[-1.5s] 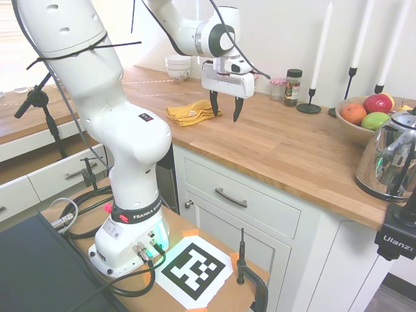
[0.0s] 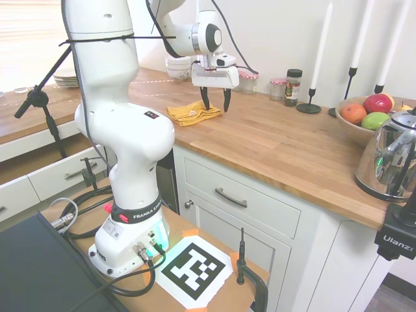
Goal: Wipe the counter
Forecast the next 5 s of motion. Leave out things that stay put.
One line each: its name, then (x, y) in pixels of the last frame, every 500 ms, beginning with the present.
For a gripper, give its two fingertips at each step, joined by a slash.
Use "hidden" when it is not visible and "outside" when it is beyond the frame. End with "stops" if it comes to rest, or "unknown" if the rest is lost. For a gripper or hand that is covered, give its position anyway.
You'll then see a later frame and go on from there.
yellow folded towel: (193, 112) (193, 112) (193, 112) (193, 112) (193, 113) (194, 113) (193, 113) (193, 112) (196, 113) (209, 116) (230, 122)
gripper: (226, 108)/(210, 106) (215, 99)/(200, 98) (214, 96)/(199, 95) (217, 98)/(203, 96) (218, 105)/(204, 103) (217, 105)/(204, 103) (213, 105)/(204, 103) (211, 105)/(208, 104) (211, 104)/(210, 104) (226, 106)/(225, 106) (248, 113)/(248, 113)

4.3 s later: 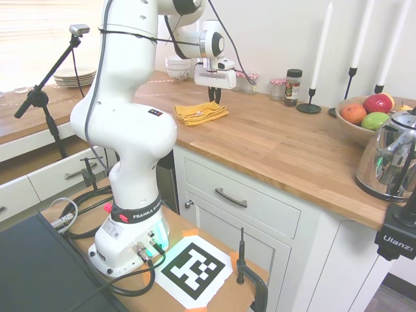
yellow folded towel: (200, 113) (221, 120) (242, 126) (263, 133) (278, 139) (285, 142) (284, 141) (268, 135) (238, 127) (221, 122) (205, 117)
gripper: (218, 105)/(218, 105) (239, 110)/(238, 110) (262, 117)/(262, 117) (282, 124)/(282, 124) (298, 131)/(298, 130) (305, 133)/(304, 133) (303, 132)/(302, 132) (282, 125)/(281, 124) (252, 117)/(251, 117) (231, 112)/(230, 112) (213, 107)/(212, 107)

